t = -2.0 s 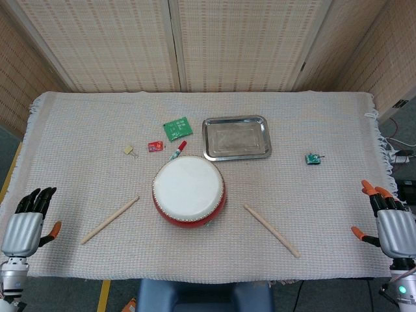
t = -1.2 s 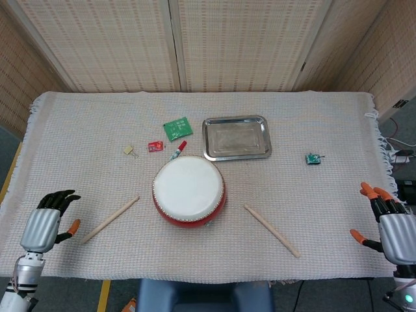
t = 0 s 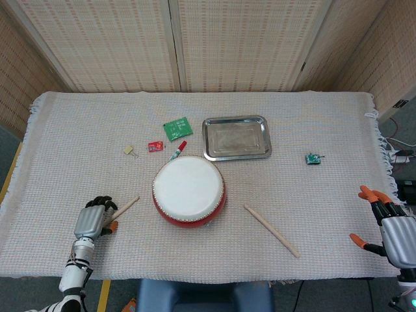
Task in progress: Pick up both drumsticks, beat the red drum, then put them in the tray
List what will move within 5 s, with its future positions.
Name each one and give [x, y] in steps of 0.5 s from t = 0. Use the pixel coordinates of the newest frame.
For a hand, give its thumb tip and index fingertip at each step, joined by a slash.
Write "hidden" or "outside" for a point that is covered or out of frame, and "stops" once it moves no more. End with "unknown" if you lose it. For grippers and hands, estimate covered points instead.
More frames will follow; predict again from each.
wooden drumstick: [110, 220] [112, 217] [109, 215] [99, 207] [89, 201] [89, 205] [92, 212] [91, 216] [88, 222] [88, 227] [88, 233]
left robot hand: [116, 222]/[117, 209] [114, 220]/[115, 212] [112, 217]/[113, 210] [102, 209]/[103, 203] [90, 200]/[97, 197] [86, 195]/[96, 198] [88, 196]/[99, 205] [87, 200]/[100, 213] [93, 210]/[99, 221] [101, 218]/[100, 227] [106, 224]/[102, 231]
right robot hand: [350, 235]/[361, 186] [346, 238]/[356, 189] [346, 238]/[357, 189] [345, 238]/[356, 189] [343, 239]/[353, 189] stops

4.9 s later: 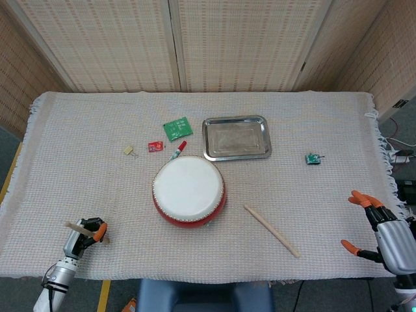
wooden drumstick: [88, 233] [88, 235] [92, 225] [94, 226] [84, 219] [89, 216] [93, 220] [94, 221] [91, 222] [88, 222] [88, 222]
wooden drumstick: [272, 231] [272, 231] [272, 231] [272, 231] [272, 231] [272, 231] [272, 231] [272, 230] [273, 224] [273, 214] [275, 199]
left robot hand: [105, 224]/[101, 231] [110, 226]/[102, 233] [114, 228]/[103, 234] [108, 224]/[99, 234] [96, 219]/[89, 227] [93, 208]/[85, 223] [97, 212]/[88, 227] [98, 214]/[89, 230] [95, 215]/[86, 230] stops
right robot hand: [341, 240]/[352, 191] [341, 240]/[351, 190] [343, 240]/[356, 190] [344, 240]/[357, 190] [332, 242]/[335, 198] [290, 236]/[288, 208] [268, 231]/[266, 211] [262, 227]/[260, 214] [262, 226]/[259, 216] [265, 217]/[262, 210] [274, 199]/[269, 192]

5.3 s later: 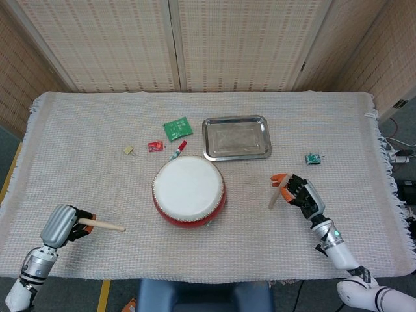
wooden drumstick: [90, 222] [92, 225] [94, 227] [93, 228] [92, 228] [91, 229] [94, 227] [110, 217] [132, 200] [145, 188] [150, 182]
wooden drumstick: [280, 191] [278, 189] [278, 189] [276, 190] [281, 190] [277, 187] [270, 189] [260, 181] [245, 169] [235, 172] [233, 173]
left robot hand: [95, 216]/[86, 231] [97, 218]/[87, 233] [98, 219]/[88, 235] [98, 220]/[88, 236] [96, 221]/[87, 237] [95, 222]/[86, 237] [98, 219]/[88, 235] [110, 207]/[100, 223] [128, 191]/[118, 204] [137, 181]/[128, 193] [139, 175]/[132, 188]
right robot hand: [282, 189]/[273, 185] [280, 188]/[268, 185] [269, 203]/[261, 196] [263, 208]/[265, 200] [257, 210]/[271, 205] [257, 204]/[273, 205] [261, 198]/[274, 202] [258, 184]/[270, 190] [247, 172]/[258, 177] [236, 174]/[247, 180] [235, 176]/[246, 182]

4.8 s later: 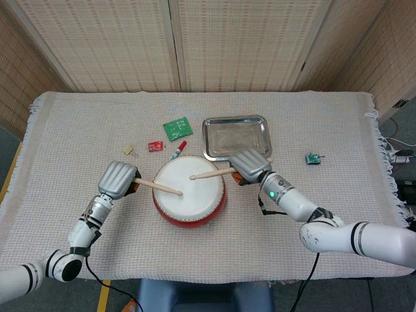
wooden drumstick: [150, 184] [151, 181] [151, 183] [146, 177] [153, 184] [151, 181] [149, 178] [151, 181] [140, 177] [128, 180] [124, 181]
wooden drumstick: [231, 170] [235, 175] [230, 171] [235, 177] [234, 172] [233, 174] [235, 177] [239, 169] [249, 155] [248, 146] [242, 145]
left robot hand: [140, 177]/[132, 189] [139, 174]/[132, 187] [140, 176]/[132, 188] [135, 170]/[127, 183] [142, 175]/[134, 189] [140, 174]/[133, 187] [138, 172]/[130, 185] [140, 174]/[132, 187] [131, 173]/[123, 186] [120, 174]/[113, 189] [116, 174]/[109, 190]
right robot hand: [233, 173]/[244, 179] [237, 178]/[247, 183] [232, 174]/[244, 179] [237, 181]/[248, 185] [235, 175]/[246, 181] [235, 177]/[245, 183] [237, 180]/[247, 185] [242, 172]/[252, 178] [250, 158]/[260, 164] [250, 151]/[257, 154] [246, 148]/[250, 146]

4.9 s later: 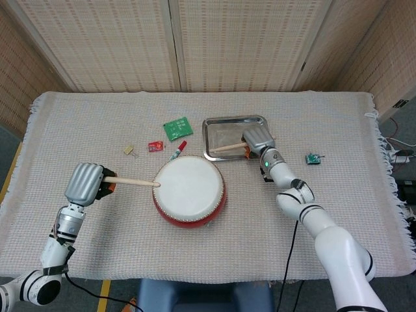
wooden drumstick: [124, 181] [124, 183] [137, 185] [158, 186] [173, 184] [181, 182] [186, 183] [186, 184] [185, 183] [183, 182] [182, 181]
left robot hand: [116, 174]/[109, 189] [116, 175]/[109, 191] [128, 177]/[120, 193] [147, 178]/[139, 191] [160, 177]/[152, 189] [167, 175]/[159, 187] [172, 175]/[165, 188] [174, 177]/[167, 189] [174, 177]/[167, 188] [173, 178]/[170, 174] [173, 180]/[176, 152]
right robot hand: [246, 148]/[252, 150] [245, 147]/[242, 130] [243, 154]/[233, 126] [238, 176]/[226, 143] [222, 197]/[210, 162] [200, 203]/[190, 173] [188, 200]/[185, 182] [183, 193]/[185, 182] [184, 189]/[188, 179] [185, 187]/[189, 178] [187, 185]/[191, 177]

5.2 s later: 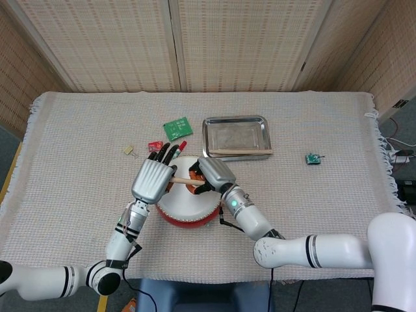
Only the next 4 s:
wooden drumstick: [182, 181] [191, 175] [222, 166] [240, 155] [250, 145] [246, 142] [240, 144] [238, 147] [230, 142]
left robot hand: [172, 180]/[178, 145] [168, 175]/[179, 142] [160, 173]/[169, 140] [150, 173]/[157, 139] [142, 173]/[148, 138] [136, 174]/[141, 139] [132, 175]/[136, 140] [128, 175]/[131, 140] [121, 175]/[123, 139]
right robot hand: [187, 185]/[192, 177] [198, 180]/[203, 172] [226, 174]/[232, 164] [247, 161]/[251, 152] [261, 149]/[262, 140] [260, 145]/[258, 135] [253, 146]/[251, 132] [253, 144]/[248, 114] [264, 150]/[258, 113]

